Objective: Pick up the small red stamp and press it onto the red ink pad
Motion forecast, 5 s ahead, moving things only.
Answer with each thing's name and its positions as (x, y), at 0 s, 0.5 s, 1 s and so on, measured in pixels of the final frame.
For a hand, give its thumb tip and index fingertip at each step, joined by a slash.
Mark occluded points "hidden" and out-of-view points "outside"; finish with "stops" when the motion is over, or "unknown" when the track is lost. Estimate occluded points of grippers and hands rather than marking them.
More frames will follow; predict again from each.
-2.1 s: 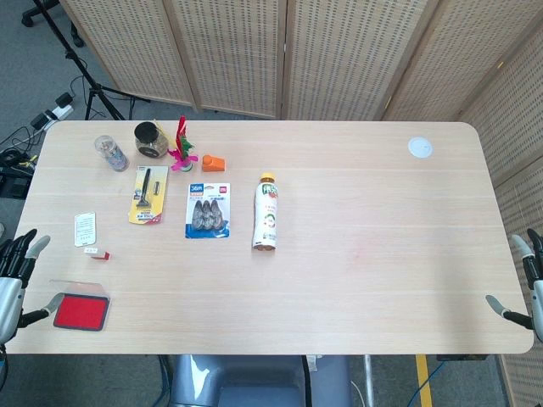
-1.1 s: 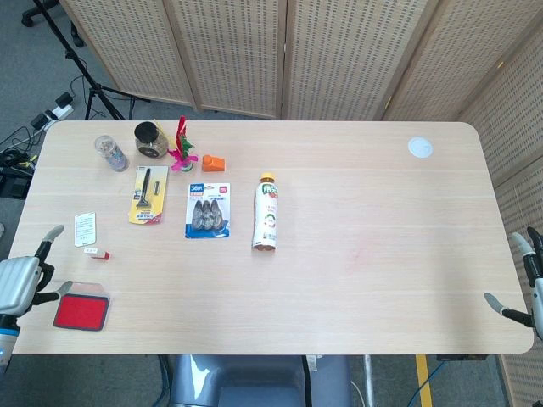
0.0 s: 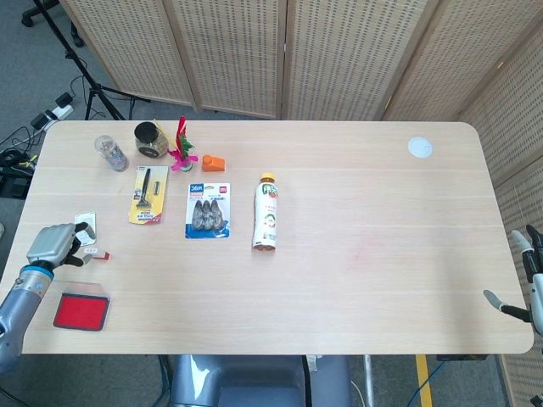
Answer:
small red and white stamp: (97, 254) (97, 254) (97, 253) (97, 249) (98, 242) (80, 270) (74, 307) (79, 317) (72, 313) stops
left robot hand: (91, 255)/(94, 237) (91, 255)/(94, 243) (92, 254)/(95, 245) (93, 251)/(95, 244) (92, 246)/(94, 238) (74, 273)/(77, 266) (67, 309)/(71, 303) (72, 319)/(77, 313) (65, 316)/(69, 310) stops

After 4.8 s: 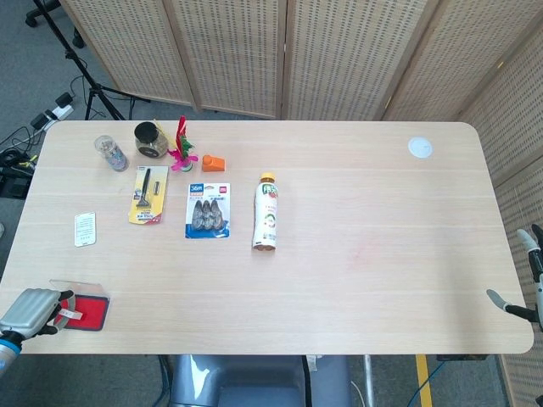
small red and white stamp: (74, 315) (74, 315) (74, 315) (72, 311) (75, 276) (95, 254) (100, 252) (102, 251) stops
left robot hand: (68, 317)/(71, 310) (69, 317)/(73, 310) (69, 317)/(73, 311) (66, 314)/(70, 307) (67, 279)/(71, 272) (88, 256)/(92, 249) (96, 253)/(98, 246) (98, 252)/(101, 245) (101, 252)/(103, 245) stops

